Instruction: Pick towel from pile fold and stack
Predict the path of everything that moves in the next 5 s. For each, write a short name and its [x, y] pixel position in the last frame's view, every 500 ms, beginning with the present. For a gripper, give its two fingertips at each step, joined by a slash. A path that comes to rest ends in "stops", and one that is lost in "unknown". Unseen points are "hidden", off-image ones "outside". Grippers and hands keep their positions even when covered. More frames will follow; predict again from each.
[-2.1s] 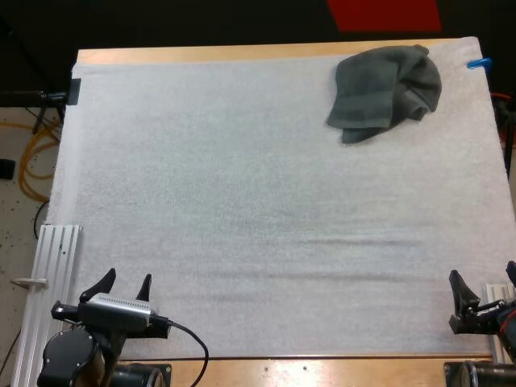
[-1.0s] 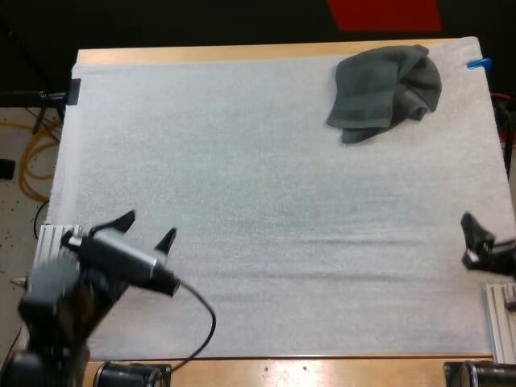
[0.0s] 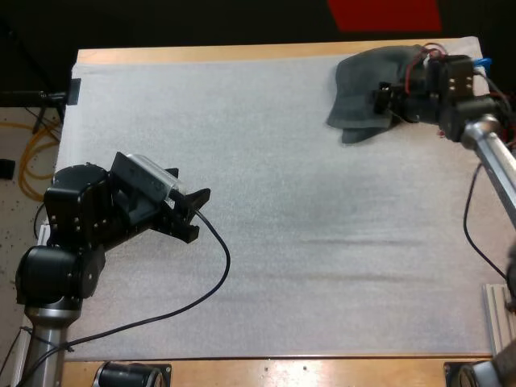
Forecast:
dark grey towel: [382, 94] [381, 94] [385, 82] [366, 90] [296, 152] [248, 225] [248, 224] [248, 224] [248, 224] [264, 199] [265, 210]
dark grey towel: [390, 89] [389, 89] [392, 77] [370, 84] [300, 148] [255, 220] [256, 219] [256, 219] [256, 219] [272, 191] [281, 184]
robot's left gripper: [179, 175]/[208, 190] [179, 175]/[208, 190] [179, 175]/[208, 190] [180, 177]/[208, 191] [169, 195]/[199, 213] [167, 212]/[197, 228] [168, 214]/[197, 231] [170, 222]/[199, 238] stops
robot's right gripper: [376, 98]/[415, 93] [371, 103]/[397, 106] [384, 81]/[385, 81] [432, 22]/[433, 21] [333, 116]/[334, 115] [265, 179]/[293, 145] [272, 190]/[298, 159] [272, 227]/[294, 202] [273, 231]/[282, 221] [291, 189]/[292, 188] [299, 138]/[300, 136]

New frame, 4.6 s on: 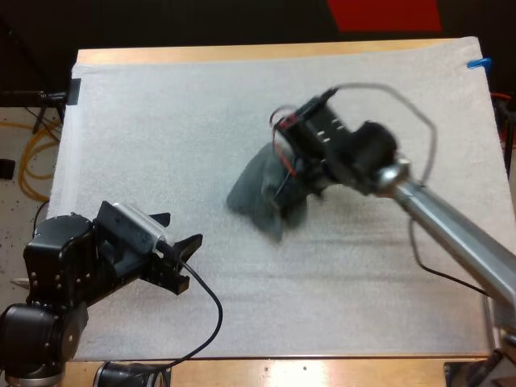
dark grey towel: [268, 193] [264, 215] [260, 237] [256, 255] stops
dark grey towel: [276, 184] [282, 184] [288, 185] [298, 175] [337, 128] [375, 80] [396, 70] [405, 84] stops
robot's left gripper: [170, 221]/[199, 237] [169, 219]/[199, 235] [169, 219]/[199, 235] [169, 219]/[199, 235] [169, 219]/[199, 236] [178, 211]/[206, 225] [180, 199]/[208, 214] [180, 199]/[208, 214] [180, 208]/[208, 222] [172, 213]/[201, 225] [171, 214]/[201, 226]
robot's right gripper: [296, 170]/[297, 169] [301, 150]/[302, 149] [305, 200]/[306, 199] [311, 171]/[311, 169] [333, 122]/[334, 121] [391, 70]/[392, 69] [445, 41]/[446, 41] [421, 52]/[465, 42] [366, 106]/[403, 85] [314, 218]/[339, 190] [312, 261]/[333, 232]

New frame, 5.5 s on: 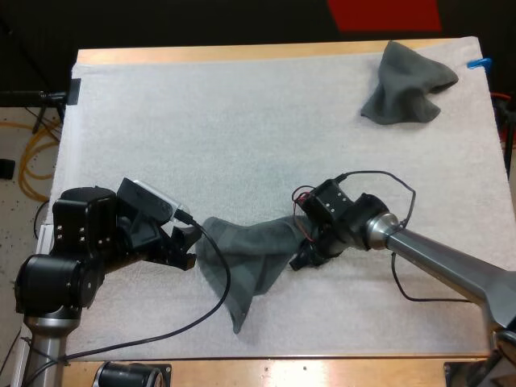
dark grey towel: [256, 255] [271, 242] [336, 175] [345, 129] [305, 181] stops
robot's left gripper: [171, 214]/[201, 226] [171, 214]/[201, 226] [171, 214]/[201, 226] [177, 216]/[205, 228] [176, 216]/[205, 228] [177, 189]/[206, 204] [191, 134]/[219, 148] [194, 130]/[222, 142] [194, 130]/[222, 142] [195, 132]/[222, 144] [202, 126]/[229, 133]
robot's right gripper: [310, 252]/[323, 235] [316, 239]/[317, 238] [378, 101]/[379, 100] [310, 164]/[317, 157] [266, 211]/[288, 180] [342, 149]/[375, 130] [380, 136]/[414, 125] [374, 133]/[406, 127] [362, 138]/[392, 135] [362, 147]/[377, 146] [371, 148]/[372, 148]

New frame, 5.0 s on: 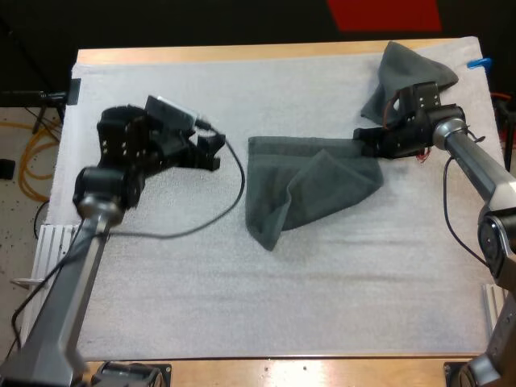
dark grey towel: [305, 181] [305, 181] [305, 181] [305, 181] [305, 181] [305, 181] [306, 181] [306, 181] [306, 181] [303, 171] [293, 137]
robot's left gripper: [202, 126]/[229, 133] [227, 98]/[252, 99] [249, 126]/[277, 126] [255, 140]/[282, 135] [254, 146]/[281, 138] [255, 146]/[283, 139] [265, 148]/[291, 139] [271, 151]/[297, 142] [274, 149]/[286, 146] [276, 129]/[276, 129] [264, 94]/[265, 94]
robot's right gripper: [371, 148]/[372, 148] [371, 148]/[372, 148] [371, 148]/[372, 148] [371, 148]/[372, 148] [370, 149]/[371, 148] [370, 149]/[371, 148] [370, 149]/[371, 148] [370, 149]/[371, 148] [370, 149]/[371, 148] [370, 139]/[371, 138] [365, 107]/[366, 106]

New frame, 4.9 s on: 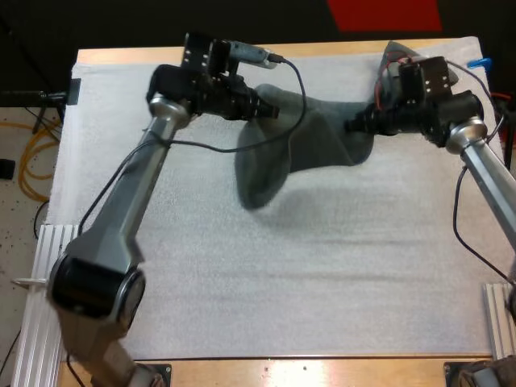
dark grey towel: [296, 138] [282, 135] [293, 211] [294, 230] [291, 230] stops
robot's left gripper: [269, 101]/[270, 101] [239, 85]/[240, 85] [228, 182]/[229, 182] [237, 239]/[237, 239] [254, 182]/[255, 182] [250, 169]/[251, 169] [242, 140]/[265, 148] [199, 123]/[230, 135] [160, 199]/[192, 211] [167, 239]/[197, 250] [175, 251]/[203, 262]
robot's right gripper: [365, 114]/[366, 113] [370, 90]/[371, 89] [354, 176]/[355, 175] [359, 244]/[360, 243] [347, 183]/[348, 182] [345, 165]/[346, 164] [329, 152]/[358, 134] [353, 134]/[387, 113] [376, 198]/[413, 179] [371, 273]/[405, 264] [365, 286]/[392, 285]

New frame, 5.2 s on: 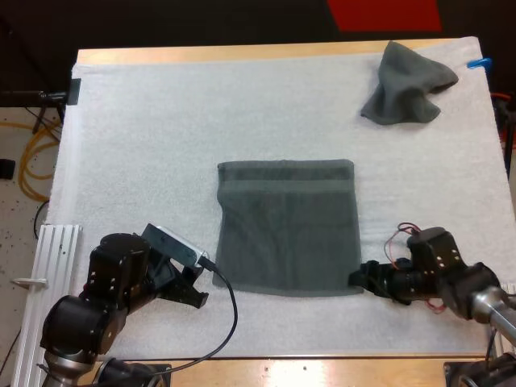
dark grey towel: [289, 228] [289, 228] [289, 228] [289, 228] [289, 228] [289, 228] [288, 229] [288, 229] [288, 219] [288, 206] [288, 206]
robot's left gripper: [176, 251]/[203, 262] [176, 251]/[203, 262] [192, 249]/[218, 261] [203, 266]/[232, 272] [223, 273]/[250, 273] [242, 278]/[263, 277] [241, 275]/[242, 275] [234, 284]/[235, 284] [245, 233]/[245, 233] [237, 202]/[237, 202] [241, 195]/[244, 195]
robot's right gripper: [354, 282]/[380, 283] [341, 282]/[362, 285] [355, 284]/[356, 284] [353, 285]/[354, 285] [353, 286]/[354, 286] [353, 286]/[354, 286] [352, 286]/[353, 286] [353, 279]/[354, 279] [343, 237]/[343, 237] [347, 210]/[348, 210] [345, 207]/[358, 211]

